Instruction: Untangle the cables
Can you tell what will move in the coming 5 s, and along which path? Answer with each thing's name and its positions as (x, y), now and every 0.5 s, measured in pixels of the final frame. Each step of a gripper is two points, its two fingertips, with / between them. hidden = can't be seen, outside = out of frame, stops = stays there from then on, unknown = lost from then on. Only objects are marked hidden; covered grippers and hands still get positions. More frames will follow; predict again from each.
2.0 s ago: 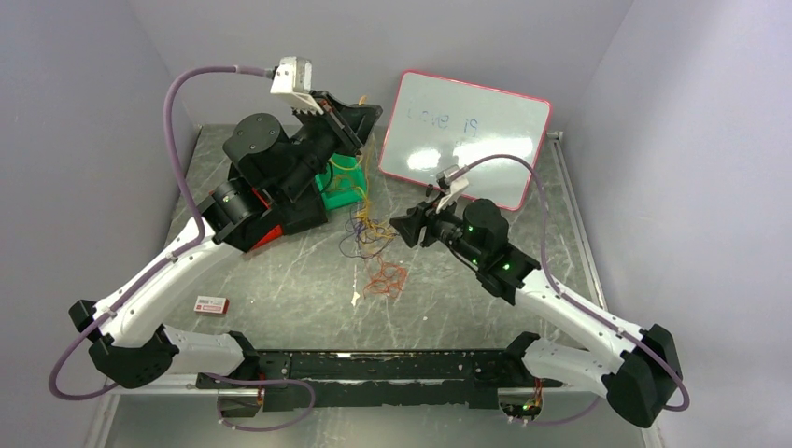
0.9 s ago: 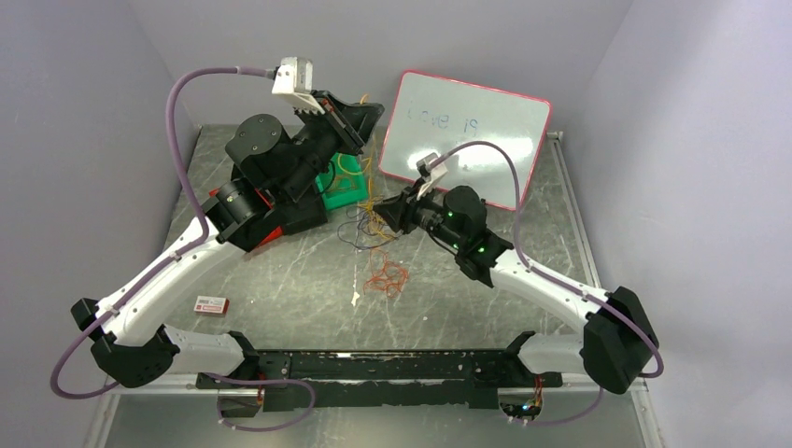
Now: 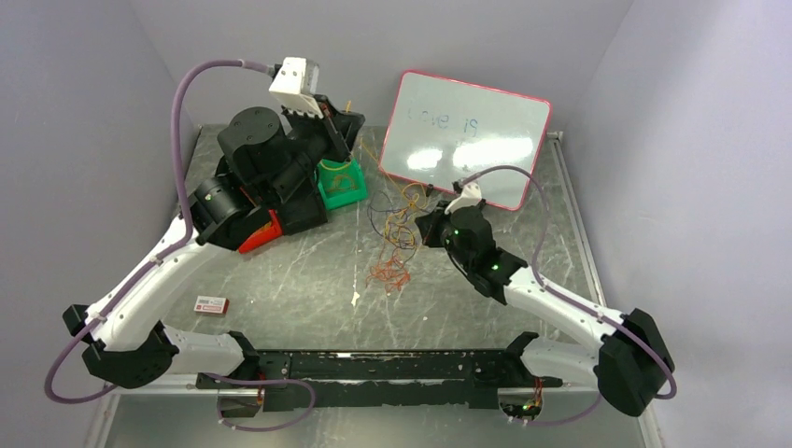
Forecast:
long yellow cable: (384, 176) (368, 161) (361, 162) (338, 163) (333, 176) (358, 179) (369, 179) (369, 176) (370, 175) (375, 177) (377, 177)
purple cable: (395, 220) (414, 224) (417, 229) (413, 241) (391, 266) (363, 269) (350, 269) (350, 263) (353, 261) stops
thin yellow cable: (401, 228) (416, 220) (416, 224) (406, 237) (381, 265) (361, 272) (353, 273) (356, 268) (359, 265) stops
robot's left gripper: (360, 113)/(361, 113) (324, 100)/(326, 101) (297, 96)/(299, 97) (268, 96)/(270, 96) (322, 131)/(323, 131) (359, 163)/(360, 163) (361, 149)/(362, 149) (363, 141)/(364, 141) (369, 141)/(370, 141) stops
robot's right gripper: (419, 219)/(419, 219) (427, 233)/(427, 233) (432, 236)/(432, 236) (430, 242)/(430, 242) (427, 247)/(441, 244) (400, 254)/(416, 245) (361, 262)/(376, 251) (361, 257)/(380, 239) (358, 250)/(371, 227) (367, 239)/(377, 216) (354, 255)/(358, 232)

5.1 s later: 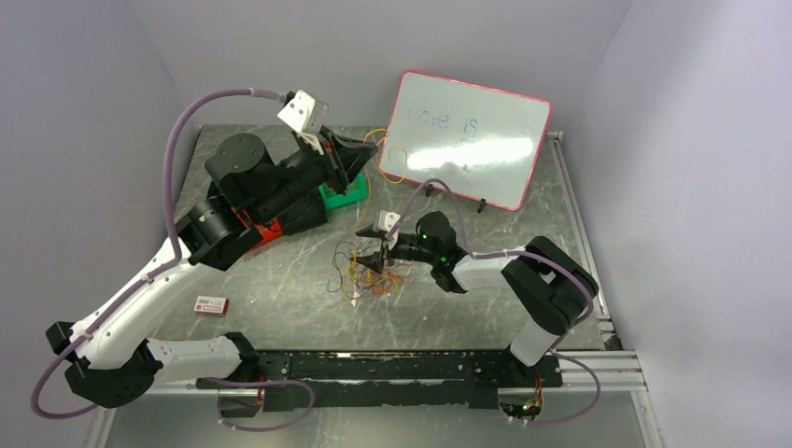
long yellow cable: (377, 177) (369, 179) (348, 183) (304, 193) (255, 198) (205, 181) (229, 166) (313, 154) (356, 130) (320, 154) (339, 134)
purple cable: (356, 266) (363, 260) (378, 244) (428, 196) (417, 212) (420, 230) (415, 248) (404, 267) (398, 276) stops
orange cable: (382, 280) (383, 276) (384, 270) (428, 207) (412, 226) stops
thin yellow cable: (364, 270) (368, 261) (378, 238) (420, 199) (423, 210) (437, 223) (431, 237) (409, 253) (398, 260) stops
robot's left gripper: (375, 144)/(376, 145) (377, 146)/(378, 146) (318, 155)/(320, 156) (203, 185)/(204, 184) (139, 170)/(141, 169) (103, 158)/(104, 157) (189, 123)/(191, 123) (296, 82)/(297, 82) (333, 64)/(335, 65) (325, 45)/(327, 46) (316, 49)/(318, 50)
robot's right gripper: (350, 257)/(354, 234) (336, 247)/(338, 238) (377, 200)/(377, 199) (471, 174)/(471, 174) (496, 201)/(497, 201) (504, 207)/(504, 207) (454, 168)/(454, 168) (421, 230)/(425, 229) (422, 241)/(436, 237) stops

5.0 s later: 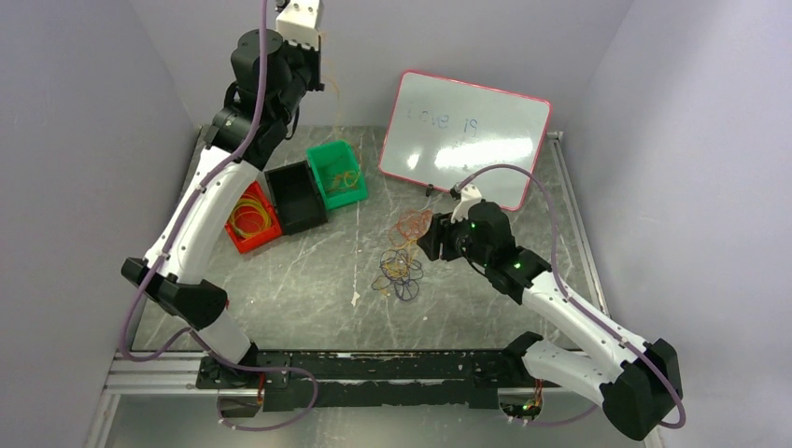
long yellow cable: (339, 134) (330, 144) (337, 154) (339, 154) (341, 158) (340, 158) (336, 147) (334, 134) (334, 151) (332, 158) (333, 164)
robot's left gripper: (317, 48)/(318, 49) (322, 53)/(323, 53) (319, 64)/(320, 64) (324, 56)/(325, 57) (323, 71)/(324, 71) (318, 66)/(319, 66) (317, 61)/(318, 62) (316, 73)/(317, 73) (315, 112)/(316, 113) (303, 118)/(304, 118) (299, 118)/(301, 118)
robot's right gripper: (418, 241)/(435, 236) (417, 242)/(436, 236) (417, 243)/(436, 237) (416, 244)/(436, 238) (392, 233)/(410, 225) (347, 191)/(361, 185) (345, 172)/(349, 171) (338, 151)/(338, 151) (332, 163)/(332, 163) (328, 170)/(330, 168) (328, 181)/(339, 174)

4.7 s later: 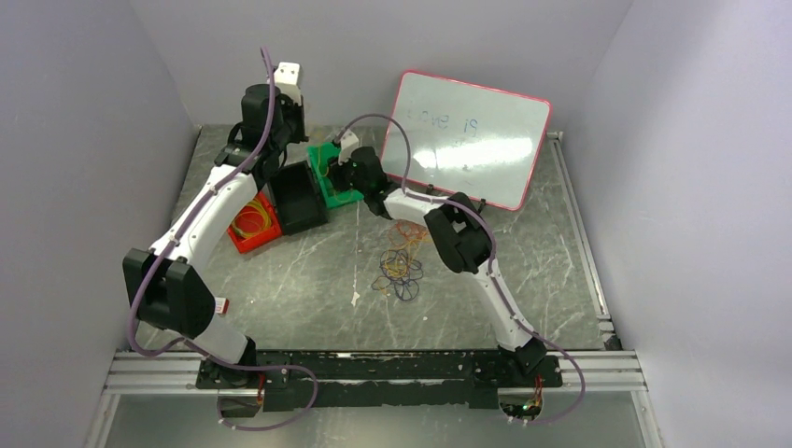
long yellow cable: (332, 161) (333, 165) (337, 169) (341, 172) stops
robot's left gripper: (302, 118)/(303, 118) (299, 118)/(300, 118) (307, 119)/(308, 119) (322, 127)/(323, 127) (328, 140)/(334, 141) (319, 144)/(341, 145) (305, 147)/(329, 149) (289, 173)/(314, 174) (282, 180)/(307, 181) (277, 183)/(302, 185) (277, 190)/(302, 191)
robot's right gripper: (327, 175)/(335, 170) (325, 171)/(337, 163) (343, 187)/(359, 177) (361, 198)/(377, 188) (376, 206)/(394, 198) (381, 213)/(399, 206) (367, 198)/(383, 194) (368, 203)/(377, 201) (375, 203)/(375, 203) (358, 173)/(358, 173) (341, 168)/(341, 168)

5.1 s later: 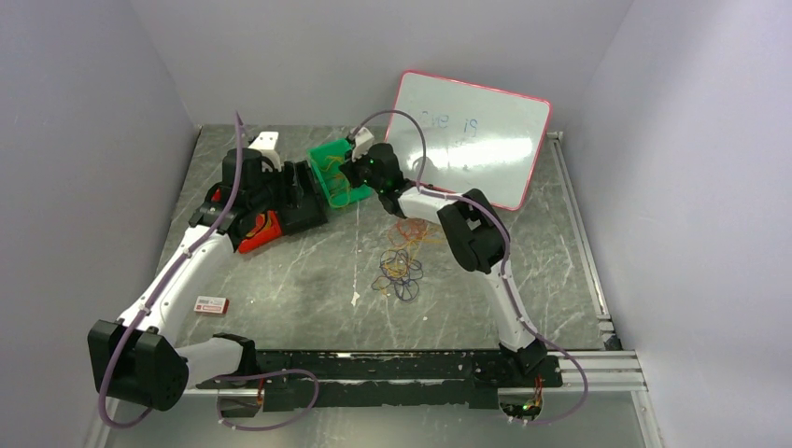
robot's right gripper: (340, 167)/(340, 167) (336, 152)/(336, 152) (334, 165)/(334, 164) (330, 178)/(333, 173) (330, 169)/(337, 158) (338, 166)/(349, 153) (362, 191)/(377, 187) (360, 199)/(370, 201) (364, 204)/(372, 205) (360, 200)/(367, 202) (365, 202)/(365, 202)

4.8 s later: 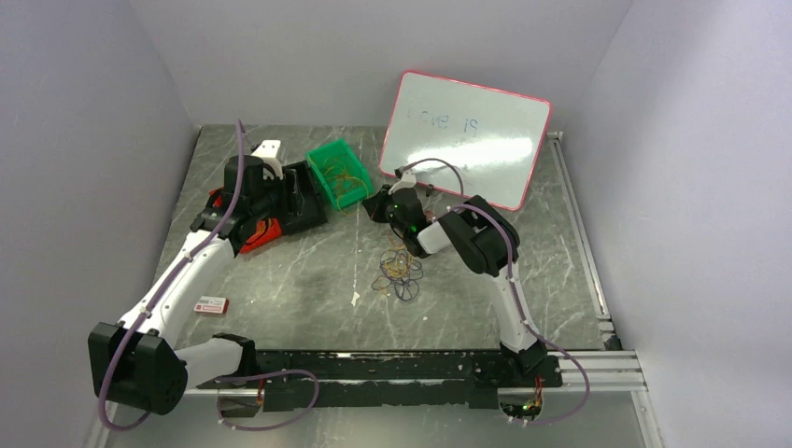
robot's right gripper: (364, 202)/(365, 202) (367, 200)/(367, 200) (358, 169)/(358, 169) (347, 160)/(347, 160) (333, 161)/(333, 161) (331, 170)/(331, 170) (332, 177)/(332, 176) (334, 177)/(336, 174) (333, 165)/(338, 157) (331, 173)/(343, 154) (340, 158)/(358, 140)

